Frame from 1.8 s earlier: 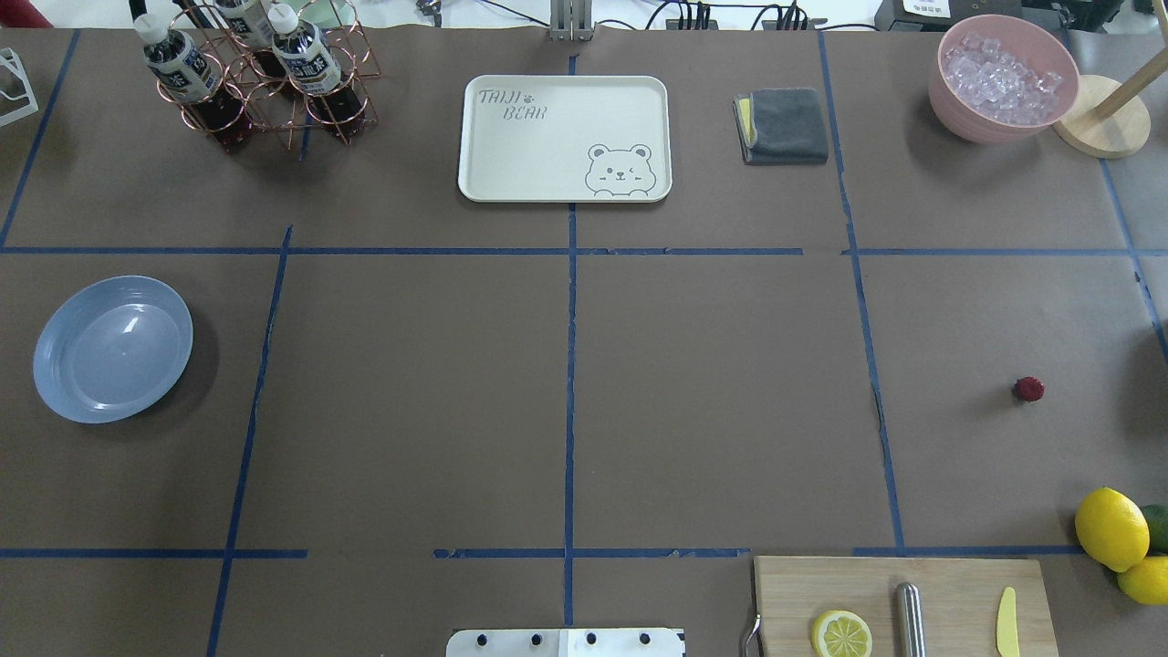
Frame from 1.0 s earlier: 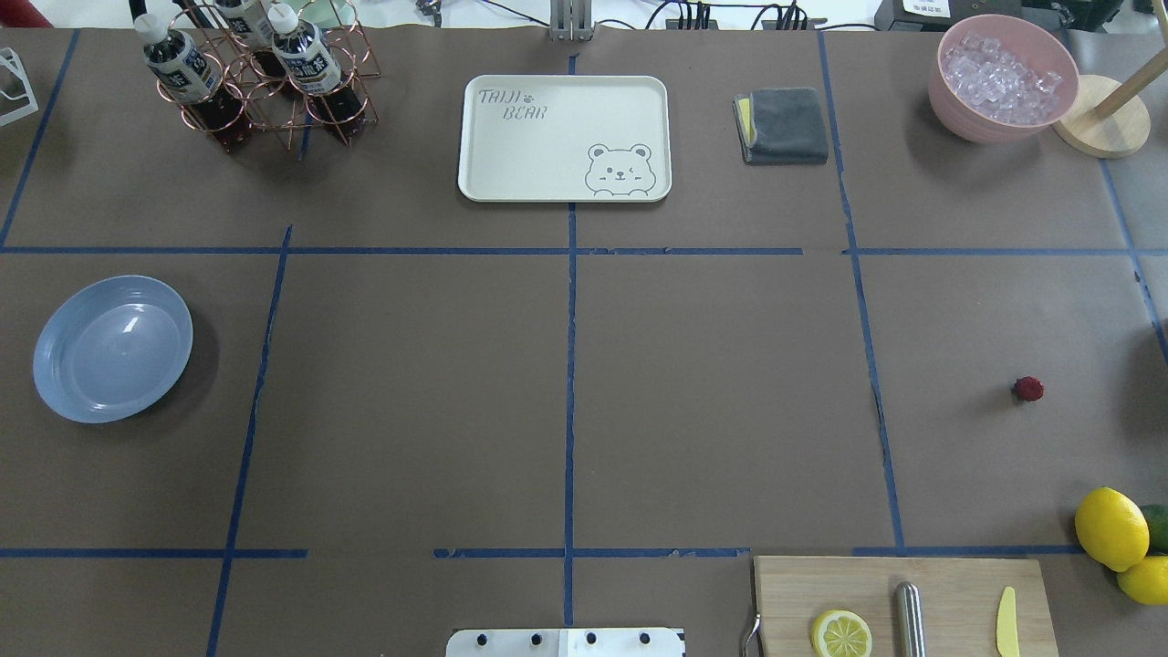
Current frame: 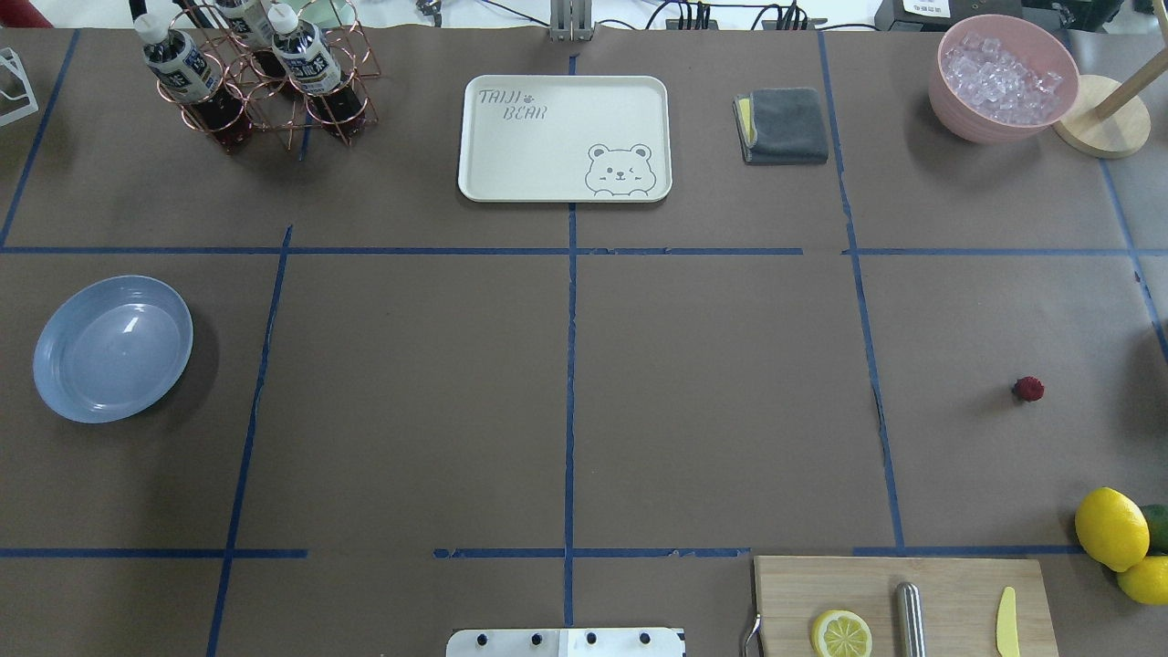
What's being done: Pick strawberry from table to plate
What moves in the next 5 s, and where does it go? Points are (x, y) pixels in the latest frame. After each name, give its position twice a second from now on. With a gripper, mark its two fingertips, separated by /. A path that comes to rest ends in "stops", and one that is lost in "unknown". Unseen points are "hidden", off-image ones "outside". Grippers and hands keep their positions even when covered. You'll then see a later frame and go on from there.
blue plate: (113, 349) (113, 349) (113, 349) (113, 349) (113, 349) (113, 349) (116, 349) (154, 345) (237, 324) (321, 302) (417, 303)
robot's left gripper: outside outside/(9, 331) outside/(45, 342) (20, 352)/(74, 350) (32, 355)/(70, 354) (41, 357)/(74, 356) (60, 357)/(66, 357) (69, 366)/(74, 366) (90, 346)/(92, 345) (234, 321)/(236, 320) (367, 331)/(370, 329)
robot's right gripper: outside outside outside outside outside outside outside outside outside outside (1163, 239)/outside

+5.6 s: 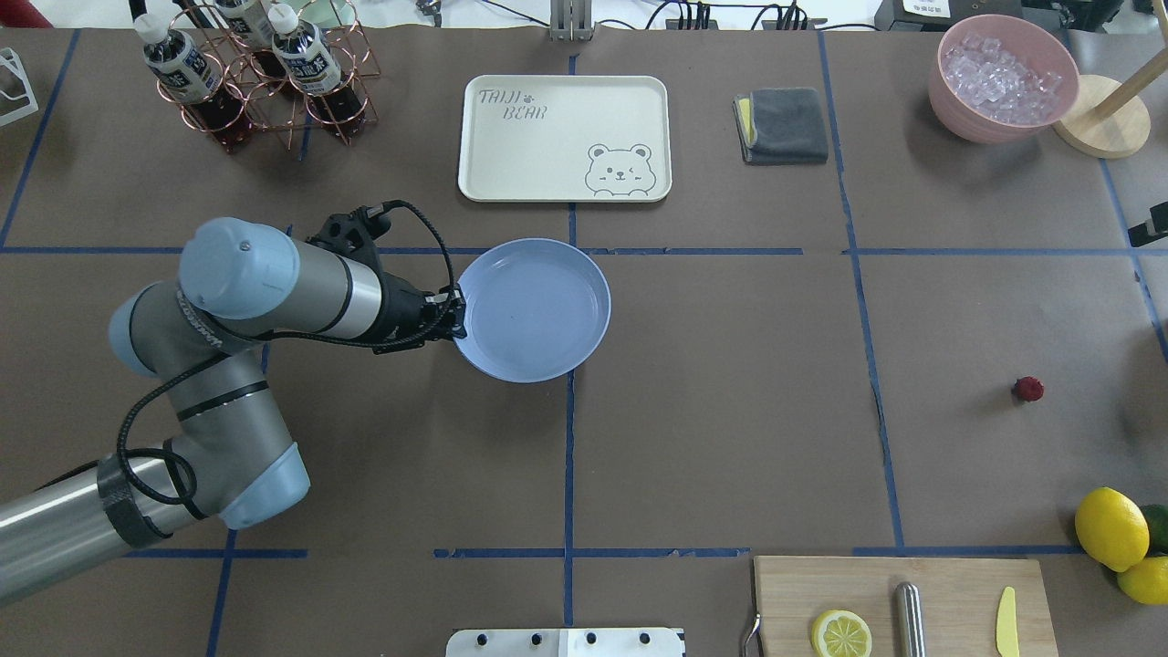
blue plate: (531, 310) (560, 344) (572, 361) stops
robot's left gripper: (459, 341)/(462, 339) (496, 378)/(499, 376) (496, 388)/(509, 382) (440, 374)/(504, 354) (403, 322)/(472, 301) (374, 285)/(444, 263) (369, 279)/(439, 256) stops
robot's right gripper: (1133, 240)/outside (1121, 242)/outside (1110, 245)/outside (1075, 259)/(1138, 262) (1027, 310)/(1093, 306) (1011, 357)/(1077, 348) (999, 374)/(1062, 363) (1000, 379)/(1056, 369) (1006, 381)/(1039, 376) (1003, 385)/(1035, 380) (1007, 385)/(1031, 381)

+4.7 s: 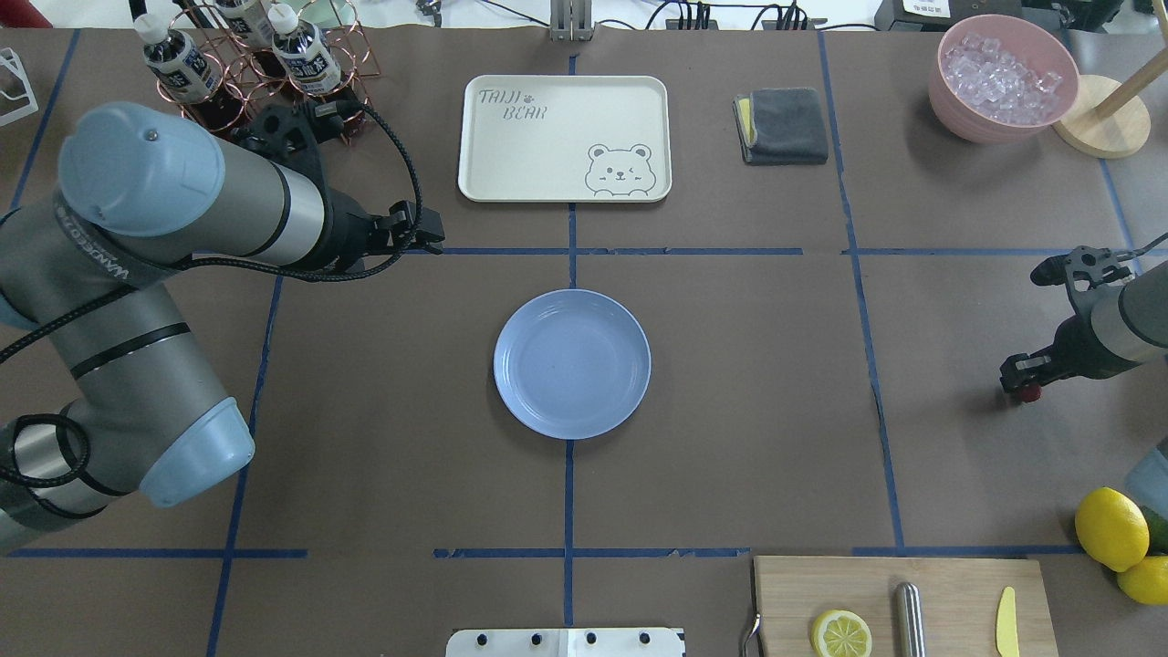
red strawberry: (1027, 389) (1004, 362) (981, 335) (888, 300) (733, 317) (630, 347) (579, 365) stops
robot's left gripper: (368, 277)/(438, 254) (369, 277)/(439, 254) (318, 250)/(390, 237) (198, 219)/(272, 225) (35, 176)/(113, 206) outside/(17, 205) outside/(6, 208) stops
robot's right gripper: (1004, 386)/(1034, 380) (1005, 385)/(1026, 381) (990, 352)/(1012, 349) (876, 290)/(900, 289) (712, 306)/(737, 307) (615, 343)/(640, 343) (563, 358)/(586, 358) (561, 358)/(583, 359) (564, 359)/(587, 359) (566, 359)/(588, 359) (551, 358)/(592, 359)

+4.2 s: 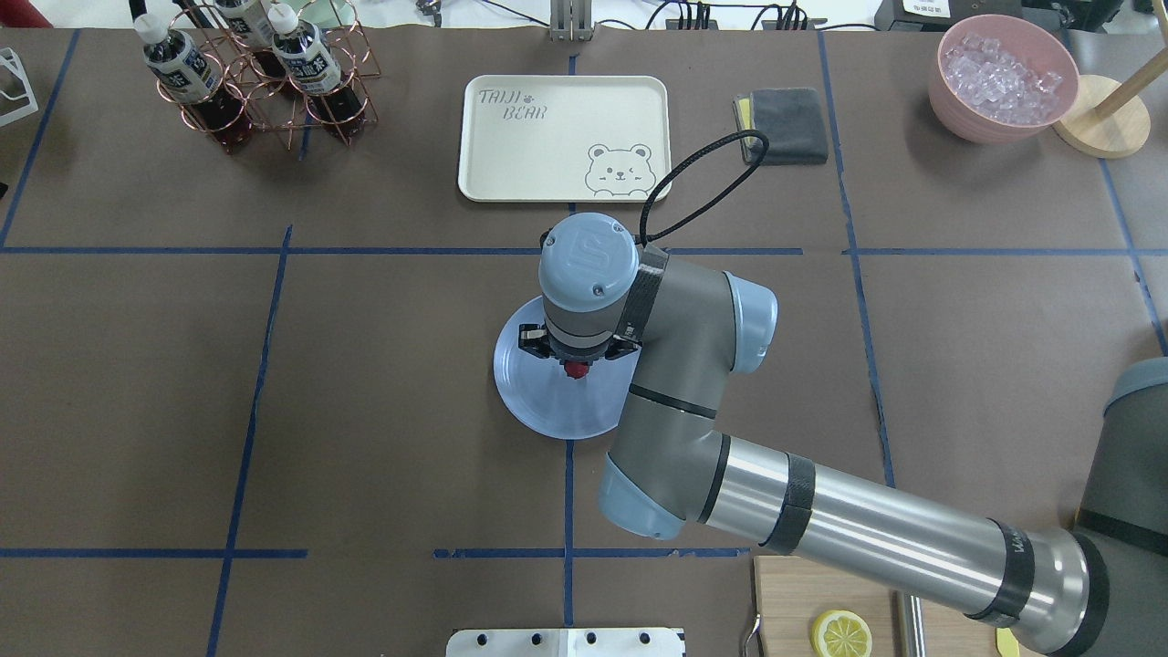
robot's left gripper: outside/(2, 208) outside/(2, 207) outside/(2, 207) outside outside outside outside outside outside stops
robot's right gripper: (565, 359)/(587, 359) (565, 359)/(587, 359) (540, 356)/(596, 358) (550, 338)/(622, 340) (738, 270)/(820, 257) (981, 212)/(1060, 189) (1112, 219)/outside (1154, 220)/outside outside outside outside

